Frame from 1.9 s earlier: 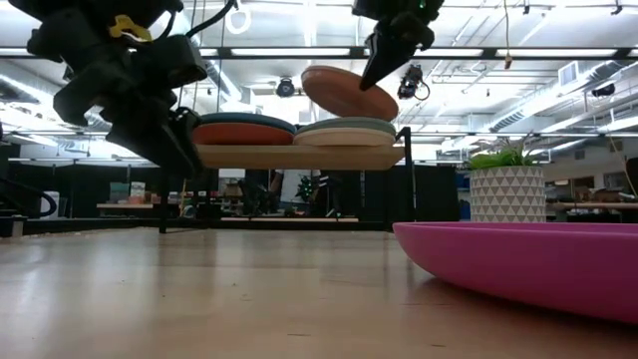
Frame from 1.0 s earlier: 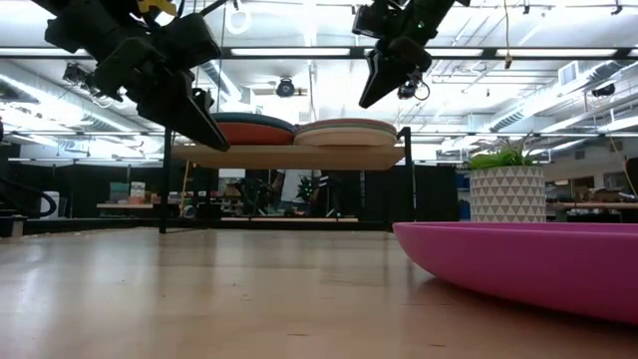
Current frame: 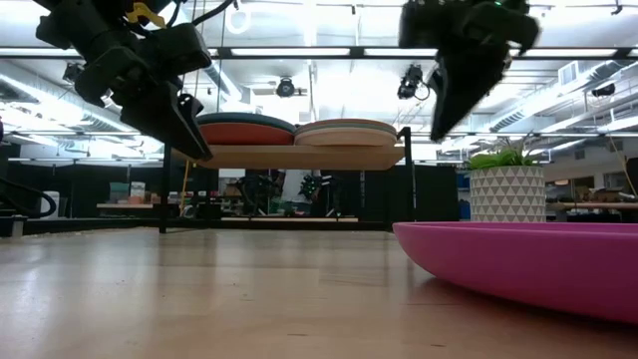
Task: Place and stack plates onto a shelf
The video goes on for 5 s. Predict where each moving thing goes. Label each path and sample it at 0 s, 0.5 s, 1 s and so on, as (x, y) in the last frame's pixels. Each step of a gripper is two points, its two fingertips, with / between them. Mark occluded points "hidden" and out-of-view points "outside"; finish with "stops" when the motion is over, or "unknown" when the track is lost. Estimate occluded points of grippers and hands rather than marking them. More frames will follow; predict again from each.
pale pink plate: hidden hidden hidden hidden hidden (630, 86) (503, 85) (363, 89) (339, 102) (347, 121) (347, 121)
robot's left gripper: (208, 158)/(200, 156) (229, 137)/(222, 133) (230, 135)/(224, 131) (232, 133)/(225, 129) (232, 133)/(225, 129) (231, 134)/(225, 130) (230, 136)/(223, 132) (222, 144)/(214, 141) (211, 153)/(204, 149) stops
robot's right gripper: (439, 137)/(436, 139) (527, 183)/(518, 190) outside outside outside outside (470, 96)/(470, 96) (382, 84)/(383, 84) (365, 115)/(366, 116) (371, 104)/(375, 108) (380, 93)/(383, 96)

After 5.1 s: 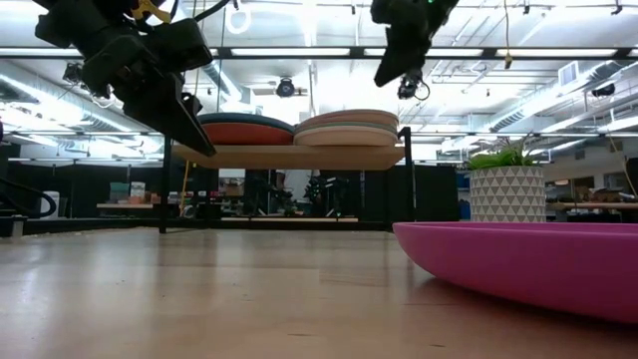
magenta plate: (583, 267) (583, 267) (583, 267) (583, 267) (583, 267) (579, 269) (515, 242) (368, 140) (269, 75) (246, 108) (243, 116)
robot's left gripper: (212, 153)/(206, 149) (223, 141)/(217, 137) (236, 128)/(230, 121) (294, 104)/(278, 93) (364, 158)/(333, 158) (402, 200)/(357, 220) (380, 252)/(364, 260) (263, 82)/(261, 82) (256, 67)/(256, 67) (247, 103)/(247, 103) (249, 76)/(247, 75)
robot's right gripper: (377, 83)/(379, 86) (390, 111)/(392, 111) (402, 89)/(404, 92) (443, 98)/(445, 103) (461, 86)/(462, 92) (467, 73)/(468, 80) (465, 72)/(466, 79) (474, 56)/(474, 63) (471, 49)/(472, 56) stops

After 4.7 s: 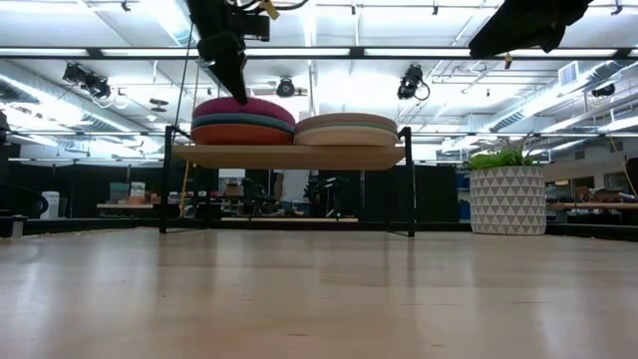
robot's left gripper: (246, 103)/(245, 103) (258, 38)/(253, 30) (227, 55)/(216, 49) (200, 65)/(191, 59) (168, 78)/(159, 69) (161, 95)/(152, 85) (153, 88)/(140, 78) stops
robot's right gripper: (471, 50)/(472, 56) (474, 63)/(475, 68) (498, 63)/(498, 68) (483, 88)/(483, 88) (493, 85)/(493, 85) (496, 99)/(495, 99) stops

